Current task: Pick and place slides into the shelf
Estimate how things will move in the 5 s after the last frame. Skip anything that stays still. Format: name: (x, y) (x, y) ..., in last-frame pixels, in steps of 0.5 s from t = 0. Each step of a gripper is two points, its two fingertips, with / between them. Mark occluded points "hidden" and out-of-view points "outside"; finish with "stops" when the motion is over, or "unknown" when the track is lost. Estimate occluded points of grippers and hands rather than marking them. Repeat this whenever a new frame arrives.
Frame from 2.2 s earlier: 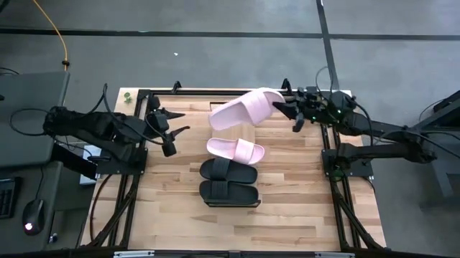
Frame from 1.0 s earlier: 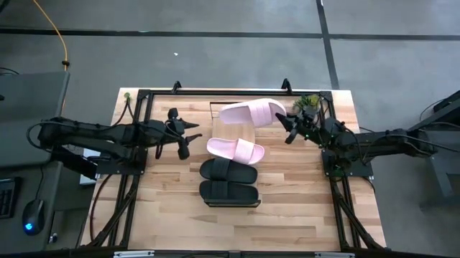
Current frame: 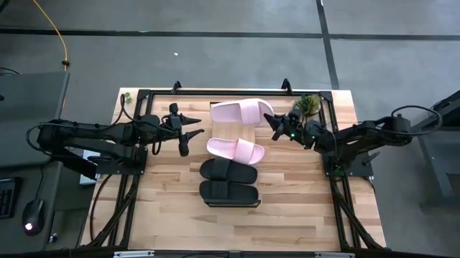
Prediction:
pink slide sandal: (242, 112) (240, 118) (238, 124) (234, 128) stops
robot's left gripper: (201, 121)/(204, 129) (201, 122)/(204, 130) (201, 123)/(203, 131) (201, 123)/(203, 131) (201, 123)/(203, 131) (201, 123)/(203, 131) (201, 123)/(203, 131) (201, 124)/(203, 131) (201, 124)/(203, 132) (201, 125)/(203, 133) (190, 122)/(191, 129)
robot's right gripper: (265, 114)/(265, 113) (260, 120)/(261, 120) (258, 128)/(259, 128) (253, 131)/(254, 131) (252, 133)/(254, 133) (252, 135)/(257, 134) (251, 136)/(257, 135) (251, 137)/(257, 135) (254, 137)/(260, 135) (266, 133)/(270, 130) (270, 130)/(274, 124)

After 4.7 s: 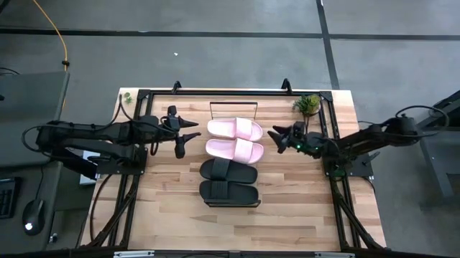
robot's left gripper: (199, 125)/(201, 133) (185, 123)/(186, 130) (183, 129)/(185, 136) (172, 126)/(173, 134) (166, 127)/(166, 135) (169, 128)/(169, 135) (172, 131)/(172, 138) (177, 136)/(177, 143) (180, 137)/(180, 144) stops
robot's right gripper: (267, 132)/(272, 127) (277, 126)/(279, 119) (281, 126)/(283, 118) (294, 136)/(293, 125) (299, 138)/(298, 127) (300, 139)/(299, 128) (296, 139)/(296, 128) (298, 144)/(296, 132) (295, 142)/(294, 131) (291, 145)/(291, 134) (287, 150)/(287, 139)

